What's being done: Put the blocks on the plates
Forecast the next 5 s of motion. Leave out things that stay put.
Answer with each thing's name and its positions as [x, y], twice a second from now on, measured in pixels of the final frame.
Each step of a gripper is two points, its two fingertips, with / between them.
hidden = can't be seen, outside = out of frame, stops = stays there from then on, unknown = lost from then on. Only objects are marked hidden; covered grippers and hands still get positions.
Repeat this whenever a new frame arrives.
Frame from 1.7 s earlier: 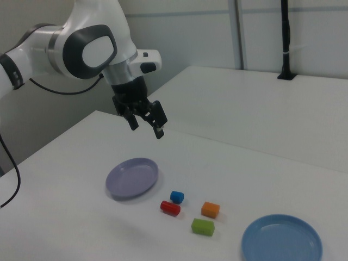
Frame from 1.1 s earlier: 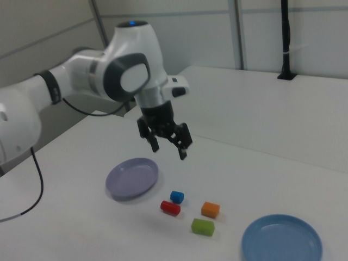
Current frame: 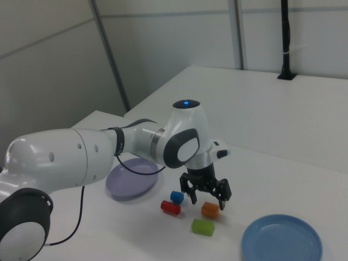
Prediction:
orange block: [210, 210] [210, 210] [213, 207] [235, 219] [270, 243] [284, 253] stops
green block: [203, 227] [203, 227] [203, 227] [203, 227] [203, 227] [203, 227] [203, 227] [203, 227] [203, 227] [218, 225] [237, 222]
gripper: [222, 208]/[196, 203] [220, 210]/[202, 206] [219, 210]/[204, 207] [239, 202]/[223, 197] [301, 254]/[282, 244] [294, 254]/[272, 243] [268, 229]/[238, 217] [223, 220]/[194, 213] [217, 228]/[191, 223] [212, 230]/[192, 227] [233, 224]/[212, 220]

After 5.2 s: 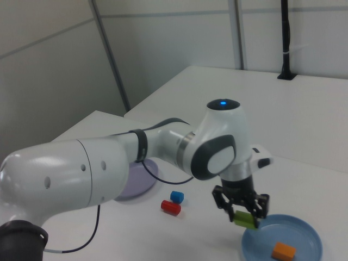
orange block: [284, 252] [276, 251] [270, 250] stops
green block: [245, 220] [258, 225] [270, 230] [274, 232] stops
small blue block: [177, 197] [177, 197] [177, 197] [177, 197] [177, 197] [174, 194] [166, 186] [158, 178] [147, 171] [138, 169] [139, 173]
blue plate: [282, 244] [278, 245] stops
gripper: [256, 225]/[234, 220] [274, 231]/[252, 226] [281, 235]/[258, 229] [276, 220]/[245, 212] [200, 189]/[177, 182] [188, 198]/[171, 193] [184, 202]/[170, 198] [181, 193]/[172, 190] [145, 176]/[136, 174] [144, 172]/[134, 171] [156, 179]/[136, 176]

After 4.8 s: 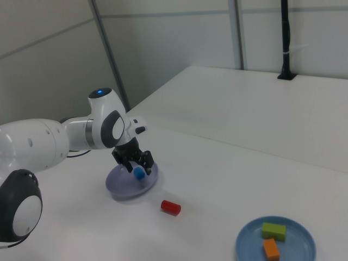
red cylinder block: [171, 208] [171, 208] [171, 208] [171, 208] [159, 199] [143, 188] [128, 176] [125, 177] [126, 182] [127, 186] [125, 187]
gripper: [148, 173]/[132, 171] [176, 186]/[153, 183] [180, 210]/[156, 206] [182, 212]/[159, 208] [181, 209]/[164, 206] [163, 179]/[146, 176] [131, 175]/[117, 173] [136, 180]/[121, 178] [140, 173]/[122, 169] [157, 157]/[140, 151] [148, 151]/[131, 141]

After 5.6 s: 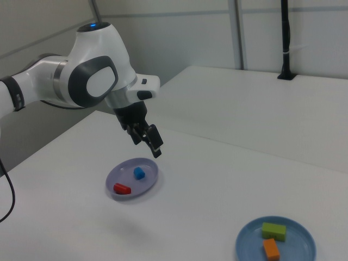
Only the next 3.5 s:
gripper: [158, 155]/[139, 143] [156, 155]/[137, 143] [155, 159]/[132, 150] [155, 158]/[132, 150] [156, 150]/[132, 142] [156, 146]/[133, 138] stops

